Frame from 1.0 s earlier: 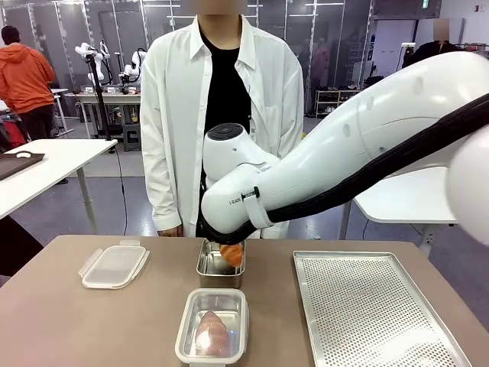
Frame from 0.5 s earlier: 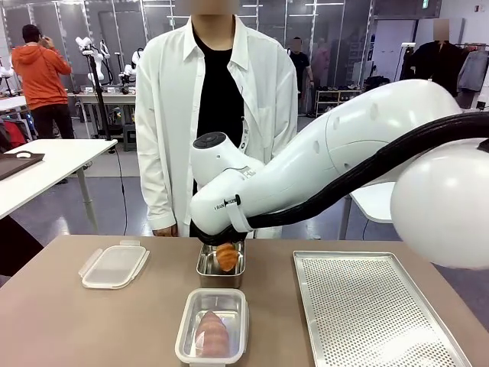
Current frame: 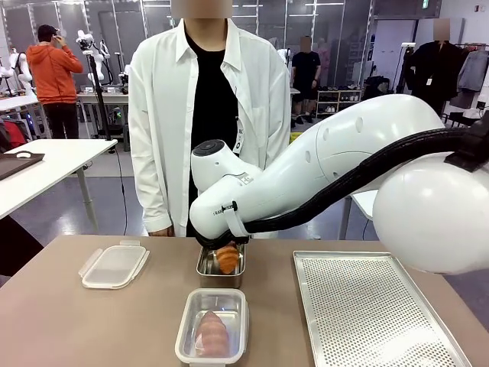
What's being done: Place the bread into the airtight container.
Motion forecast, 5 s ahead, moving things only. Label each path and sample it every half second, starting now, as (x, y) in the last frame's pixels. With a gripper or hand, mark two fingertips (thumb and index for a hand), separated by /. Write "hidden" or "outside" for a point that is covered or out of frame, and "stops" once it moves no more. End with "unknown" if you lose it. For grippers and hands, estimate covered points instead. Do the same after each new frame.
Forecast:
translucent plastic lid: (115, 266) (115, 266) (115, 266) (115, 266) (115, 266) (115, 266) (115, 266) (160, 234) (209, 206) (220, 237) (221, 255)
hand on the left: (170, 240)/(165, 248) (168, 241)/(163, 249) (166, 242)/(161, 250) (162, 241)/(157, 249) (159, 240)/(154, 248) (156, 230)/(152, 236) (144, 236)/(134, 245) (185, 207)/(179, 213) (201, 189)/(189, 208) (203, 227)/(189, 243) (204, 249)/(191, 263)
hand on the right: outside outside outside outside outside outside (237, 237)/(241, 247) (232, 213)/(231, 227) (236, 198)/(238, 208) (237, 235)/(249, 244) (238, 255)/(253, 269)
robot's right gripper: (239, 251)/(216, 251) (242, 247)/(212, 248) (242, 247)/(212, 248) (242, 247)/(212, 248) (242, 247)/(212, 248) (251, 208)/(219, 207) (317, 160)/(281, 162) (410, 136)/(371, 137) (458, 99)/(411, 102) (428, 115)/(383, 121) (439, 106)/(393, 110)

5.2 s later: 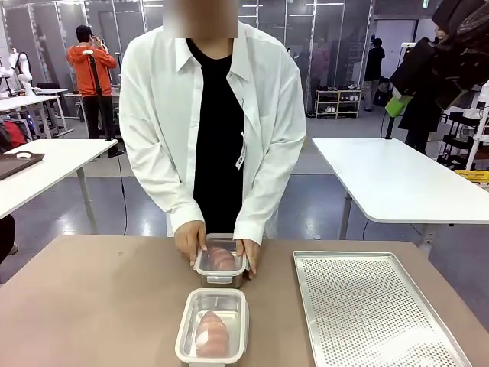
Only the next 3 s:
hand on the left: (206, 250)/(193, 265) (206, 253)/(193, 271) (221, 279)/(217, 287) (197, 262)/(192, 274) (201, 233)/(196, 238) (198, 235)/(192, 241) (212, 234)/(207, 242)
hand on the right: (239, 255)/(253, 273) (238, 255)/(254, 274) (222, 249)/(225, 254) (254, 225)/(265, 240) (282, 225)/(290, 235) outside outside

